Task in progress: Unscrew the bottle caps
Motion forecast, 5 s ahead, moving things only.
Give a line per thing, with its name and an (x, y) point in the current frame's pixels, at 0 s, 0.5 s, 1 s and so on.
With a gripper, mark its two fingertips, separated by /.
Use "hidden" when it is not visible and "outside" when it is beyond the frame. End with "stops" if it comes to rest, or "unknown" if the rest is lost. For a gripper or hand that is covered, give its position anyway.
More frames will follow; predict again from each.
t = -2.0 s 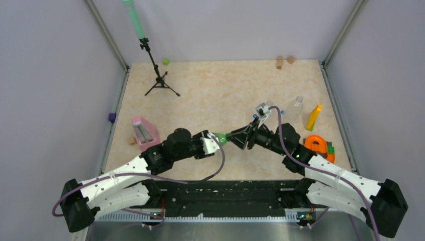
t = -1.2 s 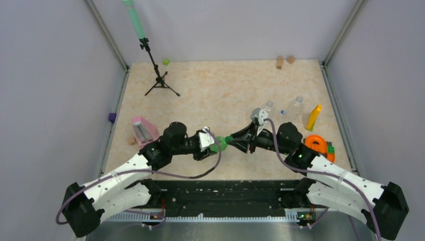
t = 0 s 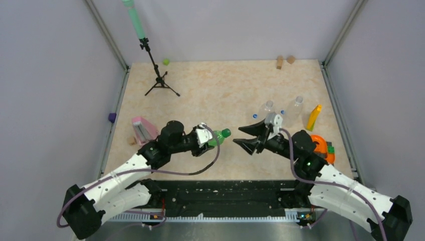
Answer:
green plastic bottle: (216, 138) (214, 135) (214, 136) (214, 137) (214, 140) (214, 146) (213, 152) (213, 144) (217, 135) (222, 131) (223, 130)
green bottle cap: (226, 132) (225, 132) (225, 134) (226, 136) (226, 138) (226, 142) (226, 143) (225, 136) (227, 128) (230, 123) (230, 121)
robot's left gripper: (211, 137)/(214, 147) (207, 132)/(211, 142) (208, 134)/(212, 144) (208, 135)/(211, 144) (209, 135)/(212, 145) (211, 142)/(213, 152) (213, 152)/(213, 161) (212, 146)/(213, 155) (214, 134)/(218, 144) (217, 131)/(222, 140) (219, 130)/(224, 138)
robot's right gripper: (233, 138)/(238, 128) (233, 130)/(238, 128) (226, 133)/(230, 132) (224, 135)/(228, 134) (227, 136)/(227, 136) (225, 140)/(226, 137) (226, 145)/(226, 141) (229, 144)/(230, 135) (230, 121)/(238, 115) (229, 117)/(235, 116) (229, 116)/(232, 115)

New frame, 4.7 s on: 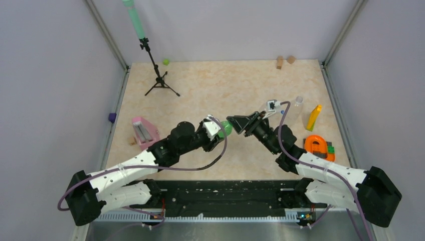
green plastic bottle: (222, 130) (223, 130) (221, 152) (220, 138) (221, 135) (222, 134) (220, 147) (215, 153) (210, 151) (207, 149) (205, 148)
green bottle cap: (230, 122) (230, 121) (226, 138) (226, 128) (227, 125) (228, 125) (227, 136) (222, 141) (216, 140) (212, 139) (210, 137)
robot's left gripper: (218, 130)/(223, 138) (220, 131)/(225, 140) (226, 150)/(223, 160) (219, 134)/(222, 145) (218, 134)/(223, 143) (219, 134)/(224, 143) (223, 144)/(222, 153) (219, 154)/(213, 162) (214, 149)/(209, 158) (211, 149)/(206, 159) (208, 145)/(204, 155)
robot's right gripper: (228, 117)/(233, 116) (228, 117)/(230, 115) (220, 141)/(219, 135) (228, 131)/(234, 118) (226, 121)/(232, 116) (226, 120)/(229, 118) (222, 136)/(223, 130) (227, 157)/(224, 139) (228, 134)/(234, 122) (224, 134)/(230, 124) (211, 138)/(218, 127)

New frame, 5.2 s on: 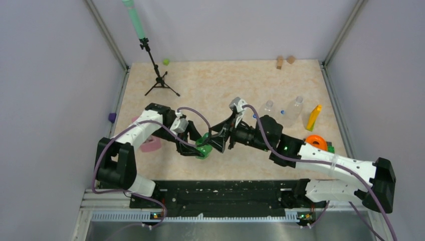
green bottle cap: (209, 136) (210, 136) (211, 136) (211, 136) (211, 136) (211, 135) (211, 136) (211, 136) (212, 137) (215, 142) (218, 144)
robot's right gripper: (204, 139)/(211, 128) (208, 138)/(213, 130) (223, 134)/(227, 126) (209, 143)/(214, 129) (205, 138)/(210, 128) (221, 129)/(228, 121) (216, 139)/(221, 128) (209, 141)/(213, 130) (209, 138)/(211, 132) (217, 144)/(218, 138) (219, 146)/(220, 139)

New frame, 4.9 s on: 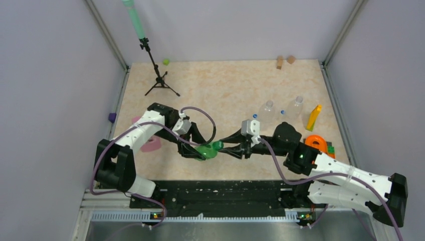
green plastic bottle: (207, 150) (208, 146) (207, 145) (208, 145) (213, 145) (216, 144) (216, 145) (216, 147) (219, 147) stops
green bottle cap: (218, 146) (218, 140) (217, 139) (219, 137) (224, 137) (227, 136) (227, 137) (226, 138) (230, 139) stops
robot's left gripper: (210, 148)/(205, 158) (210, 144)/(206, 154) (210, 143)/(205, 153) (208, 142)/(204, 151) (200, 127)/(196, 149) (185, 127)/(185, 157) (169, 120)/(178, 145) (188, 134)/(187, 160) (220, 185)/(201, 200) (209, 158)/(197, 180) (179, 136)/(184, 160)
robot's right gripper: (218, 148)/(219, 141) (216, 149)/(221, 133) (210, 139)/(217, 127) (207, 137)/(210, 131) (213, 135)/(217, 131) (221, 133)/(225, 129) (220, 135)/(224, 131) (217, 136)/(221, 132) (223, 137)/(227, 133) stops

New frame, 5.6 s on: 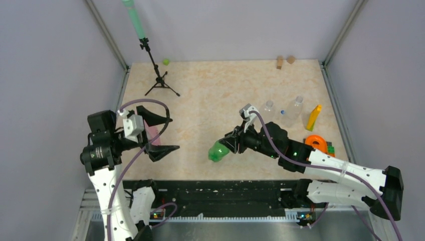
green plastic bottle: (220, 150) (218, 148) (219, 143) (220, 139) (217, 142) (216, 141) (215, 140) (217, 137) (218, 139) stops
green bottle cap: (230, 142) (228, 140) (229, 136) (231, 132) (226, 133) (224, 130) (224, 128) (225, 126) (226, 131) (228, 133) (235, 134)
robot's left gripper: (173, 120)/(179, 144) (142, 86)/(162, 101) (180, 110)/(197, 119) (206, 129)/(213, 147) (220, 138)/(220, 157) (222, 141)/(221, 154) (222, 142)/(222, 152) (219, 136)/(222, 146) stops
robot's right gripper: (220, 139)/(224, 136) (218, 138)/(222, 134) (220, 133)/(224, 129) (228, 123)/(232, 120) (217, 132)/(219, 129) (214, 133)/(216, 128) (214, 131)/(217, 127) (216, 132)/(223, 125) (225, 126)/(231, 123) (226, 128)/(230, 125) (235, 140)/(240, 137)

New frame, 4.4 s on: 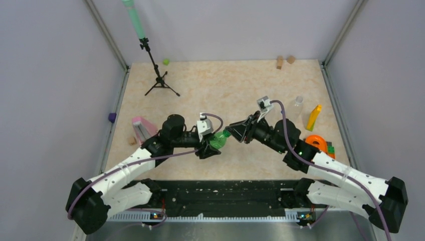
green plastic bottle: (218, 139) (220, 137) (223, 134) (224, 134) (224, 135) (222, 132) (222, 134) (221, 134) (222, 130) (228, 123) (232, 118)
green bottle cap: (227, 132) (235, 134) hidden (254, 157) (254, 161) stops
robot's left gripper: (218, 140)/(221, 151) (217, 138)/(221, 150) (219, 136)/(223, 147) (221, 136)/(225, 147) (221, 137)/(225, 147) (220, 135)/(224, 146) (220, 136)/(224, 147) (219, 137)/(223, 148) (215, 127)/(223, 144) (208, 124)/(218, 141) (204, 122)/(216, 138)
robot's right gripper: (226, 127)/(229, 125) (232, 138)/(237, 135) (238, 137)/(244, 134) (231, 136)/(240, 132) (229, 128)/(236, 126) (228, 130)/(228, 129) (225, 128)/(231, 125) (224, 127)/(226, 126) (227, 121)/(230, 120) (232, 111)/(236, 110) (234, 108)/(238, 107)

